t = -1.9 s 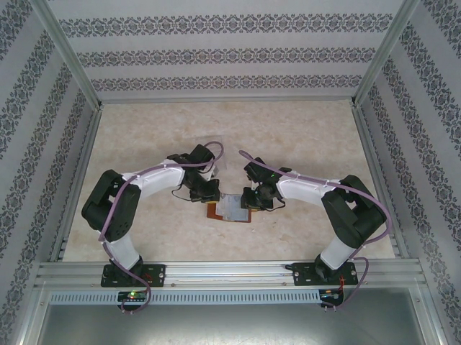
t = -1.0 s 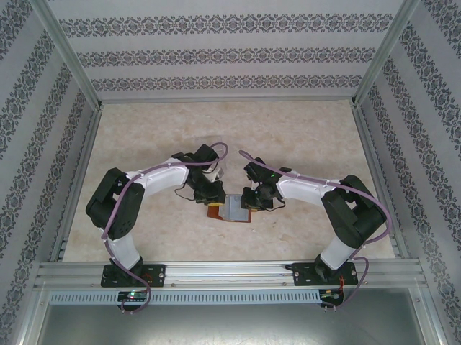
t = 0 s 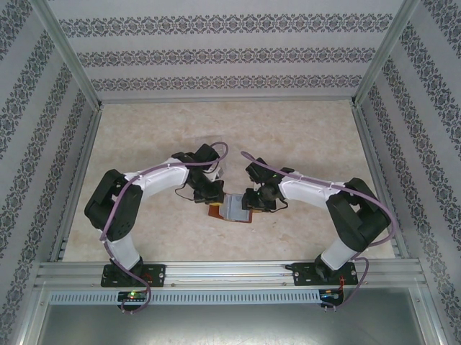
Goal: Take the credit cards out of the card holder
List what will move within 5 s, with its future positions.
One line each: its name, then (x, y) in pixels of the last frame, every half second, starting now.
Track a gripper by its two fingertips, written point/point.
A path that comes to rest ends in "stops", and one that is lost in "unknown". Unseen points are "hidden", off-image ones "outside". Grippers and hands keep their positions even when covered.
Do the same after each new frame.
robot's left gripper: (224, 204)/(225, 204) (224, 195)/(224, 195) (221, 172)/(221, 172) (227, 156)/(227, 156) (216, 149)/(216, 149) (213, 157)/(213, 157) (212, 163)/(212, 163) (212, 166)/(212, 167) (211, 163)/(212, 166) (215, 165)/(215, 169) (215, 168)/(215, 172)
robot's right gripper: (246, 208)/(255, 209) (248, 201)/(257, 203) (251, 192)/(260, 194) (260, 175)/(269, 177) (266, 182)/(275, 184) (266, 185)/(275, 187) (266, 185)/(275, 187) (265, 187)/(274, 189) stops

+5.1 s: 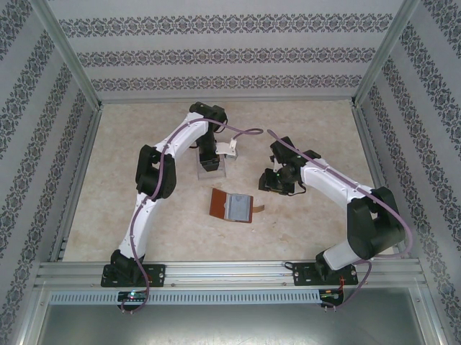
white credit card: (211, 165) (211, 165) (211, 165) (210, 163) hidden hidden hidden hidden hidden (238, 212) (236, 213)
robot's left gripper: (215, 168)/(215, 171) (215, 168)/(215, 168) (216, 167)/(216, 169) (215, 162)/(216, 165) (214, 154)/(215, 158) (212, 144)/(215, 148) (218, 153)/(223, 155) (236, 182)/(241, 182) (246, 205)/(252, 204) (246, 211)/(253, 210) (241, 209)/(248, 208)
robot's right gripper: (262, 189)/(271, 191) (262, 189)/(271, 191) (262, 191)/(271, 193) (261, 189)/(270, 191) (259, 190)/(268, 192) (254, 191)/(263, 192) (252, 192)/(261, 194) (255, 198)/(264, 200) (268, 195)/(277, 198) stops

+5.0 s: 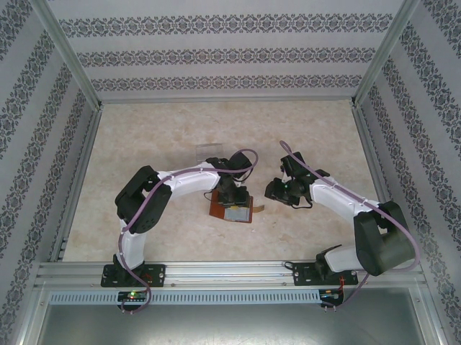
robot's left gripper: (240, 209)/(248, 208) (228, 207)/(239, 207) (220, 204)/(230, 205) (218, 210)/(221, 210) (210, 206)/(219, 208) (203, 208)/(211, 210) (199, 199)/(211, 201) (223, 199)/(230, 200) (225, 202)/(230, 201) stops
robot's right gripper: (268, 195)/(276, 198) (267, 196)/(276, 199) (267, 196)/(276, 199) (267, 196)/(275, 199) (263, 196)/(271, 198) (258, 195)/(266, 197) (253, 194)/(262, 196) (238, 199)/(246, 201) (236, 202)/(242, 204) stops

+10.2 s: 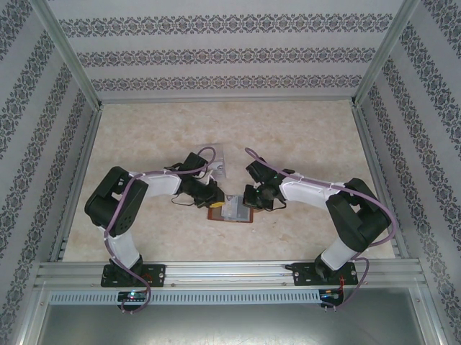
robot's left gripper: (226, 204)/(227, 203) (223, 202)/(223, 202) (223, 202)/(224, 201) (227, 206)/(229, 205) (226, 207)/(227, 207) (225, 204)/(225, 204) (223, 194)/(223, 194) (213, 184)/(213, 184) (213, 170)/(213, 170) (212, 160)/(212, 160) (212, 163)/(212, 163)
robot's right gripper: (247, 205)/(248, 205) (248, 206)/(248, 206) (248, 206)/(248, 206) (248, 206)/(248, 206) (247, 205)/(252, 207) (248, 206)/(253, 207) (250, 202)/(254, 203) (259, 194)/(264, 196) (264, 193)/(269, 195) stops

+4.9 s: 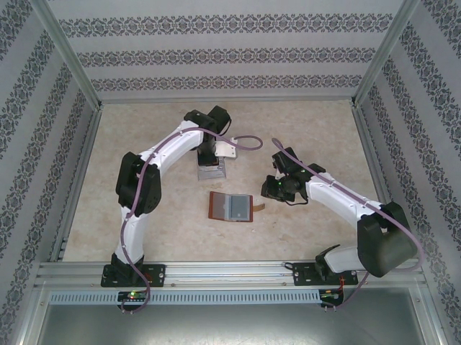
robot's left gripper: (213, 162)/(213, 162) (211, 164)/(211, 164) (211, 162)/(212, 166) (213, 161)/(214, 165) (218, 166)/(220, 169) (226, 176)/(229, 176) (245, 194)/(248, 194) (250, 207)/(254, 206) (247, 210)/(251, 209) (242, 211)/(248, 210) (233, 209)/(241, 208)

